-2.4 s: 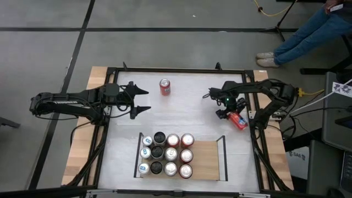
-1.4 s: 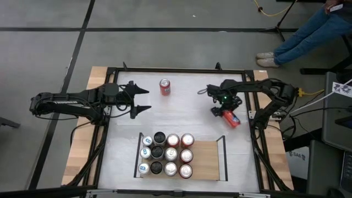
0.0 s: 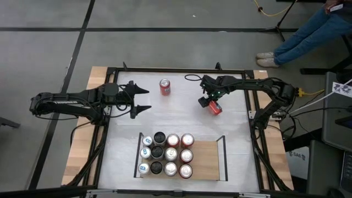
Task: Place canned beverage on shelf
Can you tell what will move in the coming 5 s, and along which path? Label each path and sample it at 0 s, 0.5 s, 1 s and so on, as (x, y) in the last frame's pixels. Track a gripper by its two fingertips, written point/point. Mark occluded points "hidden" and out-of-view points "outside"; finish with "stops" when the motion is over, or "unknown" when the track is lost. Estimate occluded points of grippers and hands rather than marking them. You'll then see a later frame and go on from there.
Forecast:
red soda can: (215, 107) (214, 107) (213, 107) (211, 108) (209, 108) (208, 108) (208, 108) (207, 110) (207, 110) (207, 110) (205, 113)
robot's right gripper: (203, 103)/(211, 98) (203, 104)/(212, 98) (206, 103)/(215, 96) (206, 111)/(216, 103) (208, 113)/(216, 106) (209, 114)/(218, 107) (208, 115)/(216, 107) (207, 117)/(215, 109) (206, 119)/(214, 110) (207, 117)/(213, 111) (206, 120)/(211, 113)

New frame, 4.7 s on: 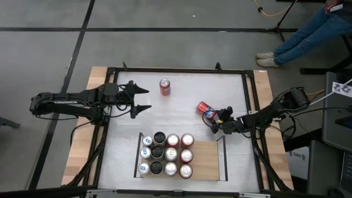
red soda can: (207, 111) (204, 114) (202, 115) (202, 113) (209, 110) (213, 109) (215, 110) (218, 110) stops
robot's right gripper: (207, 117)/(213, 111) (204, 121)/(209, 114) (206, 123)/(211, 114) (210, 120)/(213, 110) (216, 112)/(216, 102) (224, 111)/(222, 102) (227, 111)/(225, 101) (226, 111)/(224, 102) (226, 114)/(223, 102) (226, 114)/(224, 101) (226, 115)/(228, 101)

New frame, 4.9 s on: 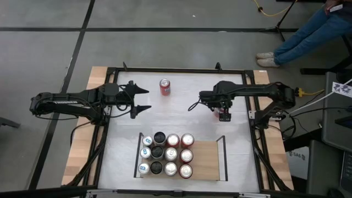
red soda can: (220, 110) (221, 110) (221, 110) (221, 110) (221, 110) (221, 110) (221, 110) (221, 110) (217, 111) (207, 111) (203, 123)
robot's right gripper: (226, 115)/(226, 101) (229, 112)/(235, 98) (225, 104)/(237, 99) (217, 103)/(229, 99) (216, 104)/(228, 100) (217, 107)/(229, 102) (216, 110)/(228, 104) (216, 111)/(228, 104) (216, 112)/(224, 106) (206, 111)/(212, 103) (204, 123)/(207, 113)

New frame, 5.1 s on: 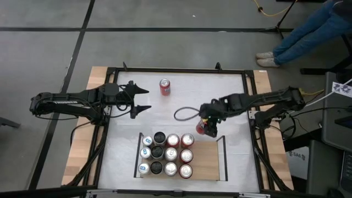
red soda can: (203, 127) (203, 141) (202, 142) (201, 142) stops
robot's left gripper: (150, 92)/(152, 106) (150, 92)/(152, 106) (150, 92)/(152, 106) (150, 92)/(152, 106) (150, 93)/(152, 106) (150, 93)/(152, 106) (150, 93)/(152, 106) (150, 93)/(152, 106) (150, 93)/(152, 106) (150, 90)/(153, 103) (158, 77)/(165, 87)
robot's right gripper: (204, 127)/(207, 116) (204, 143)/(204, 131) (204, 144)/(203, 132) (205, 143)/(202, 131) (201, 146)/(199, 134) (199, 147)/(197, 135) (198, 148)/(196, 134) (199, 149)/(197, 135) (202, 148)/(199, 134) (203, 138)/(201, 123) (200, 122)/(198, 107)

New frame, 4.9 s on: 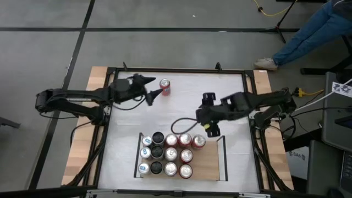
red soda can: (165, 87) (165, 87) (165, 87) (165, 87) (166, 88) (168, 91) (175, 101) (178, 112) stops
robot's left gripper: (156, 79)/(162, 90) (164, 74)/(174, 82) (161, 76)/(172, 82) (160, 77)/(171, 83) (161, 82)/(172, 88) (163, 83)/(171, 88) (175, 94)/(179, 101) (179, 108)/(180, 117) (180, 107)/(180, 118) (180, 106)/(181, 117) (176, 101)/(177, 112)
robot's right gripper: (201, 124)/(200, 108) (197, 115)/(195, 101) (196, 112)/(194, 98) (196, 112)/(194, 98) (197, 112)/(194, 98) (202, 116)/(198, 103) (207, 119)/(204, 105) (200, 119)/(197, 106) (199, 119)/(196, 105) (197, 118)/(194, 104) (188, 117)/(185, 103)

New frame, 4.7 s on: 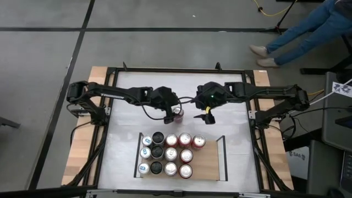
red soda can: (178, 115) (178, 115) (178, 115) (178, 115) (178, 115) (178, 115) (181, 115) (191, 111) (201, 111) (210, 119) (212, 129)
robot's left gripper: (180, 104)/(181, 115) (169, 98)/(171, 110) (161, 96)/(163, 108) stops
robot's right gripper: (194, 117)/(192, 103) (185, 121)/(180, 107) (179, 119)/(173, 107) (179, 120)/(173, 109) (179, 121)/(173, 110) (179, 119)/(173, 109) (179, 119)/(175, 110) (188, 114)/(185, 104) (203, 112)/(200, 101) (212, 122)/(208, 111) (214, 133)/(210, 122)

